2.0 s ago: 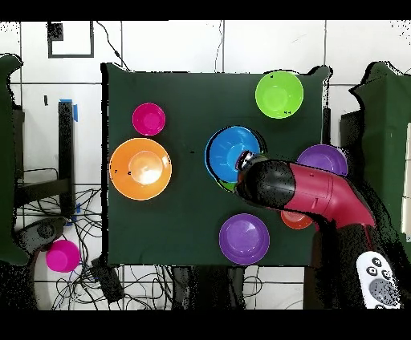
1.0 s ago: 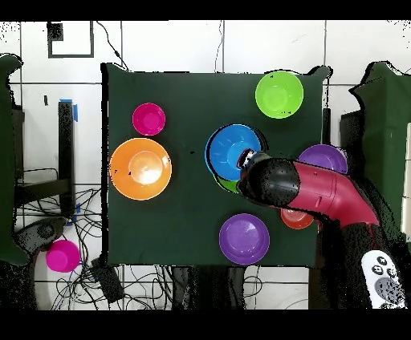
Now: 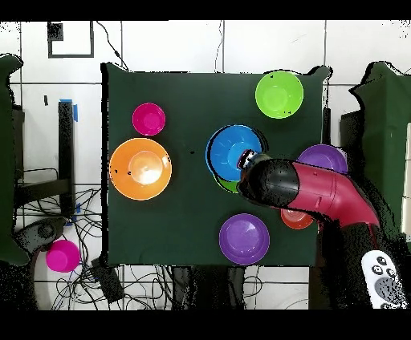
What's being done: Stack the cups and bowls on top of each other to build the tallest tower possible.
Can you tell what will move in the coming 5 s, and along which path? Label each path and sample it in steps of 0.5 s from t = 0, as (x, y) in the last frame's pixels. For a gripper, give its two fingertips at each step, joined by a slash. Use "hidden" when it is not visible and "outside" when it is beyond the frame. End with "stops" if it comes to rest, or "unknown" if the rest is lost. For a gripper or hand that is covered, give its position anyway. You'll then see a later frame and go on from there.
blue bowl: (234, 153) (238, 156) (242, 158) (243, 158) (243, 158) (242, 158) (240, 159) (238, 160) stops
gripper: (259, 161)/(259, 161) (263, 164)/(263, 164) (267, 165)/(267, 165) (267, 165)/(267, 165) (267, 165)/(267, 165) (266, 165)/(266, 165) (264, 165)/(264, 165) (263, 166)/(263, 166) stops

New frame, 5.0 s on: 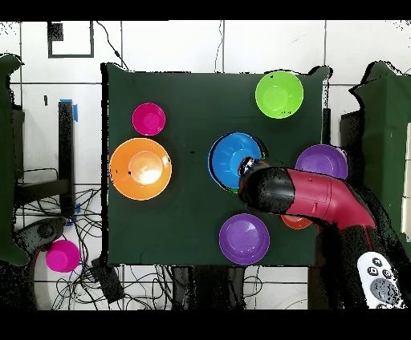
blue bowl: (236, 160) (235, 158) (234, 158) (234, 161) (232, 162) (236, 164) (244, 168) (242, 167) stops
gripper: (260, 167)/(260, 167) (260, 164)/(260, 164) (259, 164)/(259, 164) (257, 167)/(257, 167) (256, 168)/(256, 168) (254, 166)/(259, 168) (250, 163)/(263, 169) (250, 163)/(263, 169) (249, 163)/(262, 168) (249, 156)/(262, 162) (248, 131)/(263, 138)

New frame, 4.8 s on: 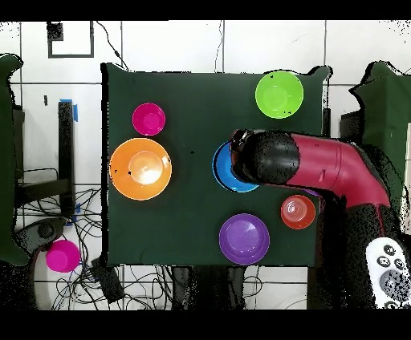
gripper: (249, 139)/(263, 145) (243, 102)/(259, 108) (241, 85)/(259, 93) (241, 78)/(258, 86) (224, 62)/(241, 69) (212, 72)/(228, 78) (203, 87)/(218, 92) (201, 86)/(217, 91) (207, 70)/(222, 76) (210, 42)/(226, 50) (213, 31)/(228, 39)

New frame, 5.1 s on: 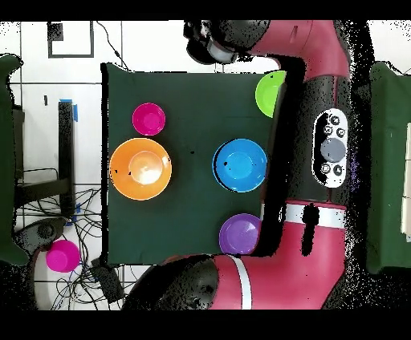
gripper: (213, 31)/(228, 39) (209, 39)/(225, 46) (190, 35)/(208, 42) (177, 37)/(195, 44) (177, 36)/(194, 43) (177, 36)/(194, 43) (174, 47)/(191, 54) (179, 51)/(195, 58) (194, 34)/(210, 42) (198, 37)/(213, 45) (198, 37)/(213, 45)

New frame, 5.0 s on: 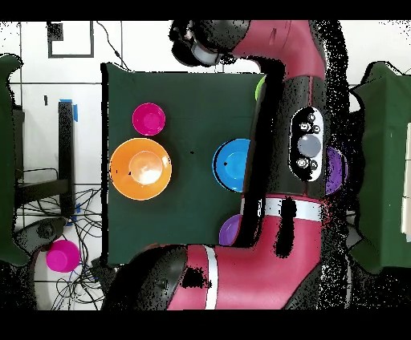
gripper: (198, 37)/(213, 45) (200, 33)/(215, 41) (212, 17)/(227, 25) (236, 14)/(251, 21) (250, 35)/(263, 41) (244, 50)/(256, 56) (238, 56)/(250, 62) (240, 60)/(253, 65) (251, 53)/(264, 59) (266, 56)/(279, 62) (267, 67)/(278, 73)

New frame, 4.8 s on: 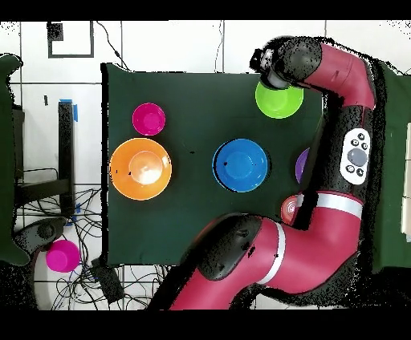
lime green bowl: (279, 94) (279, 94) (279, 94) (279, 94) (279, 95) (275, 97) (272, 99) (270, 112) (272, 114) (272, 111) (266, 115)
gripper: (268, 64)/(280, 70) (257, 78)/(269, 84) (251, 85)/(262, 91) (255, 85)/(266, 90) (257, 91)/(267, 97) (249, 100)/(260, 106) (245, 106)/(256, 111) (248, 108)/(254, 110) (253, 105)/(253, 105) stops

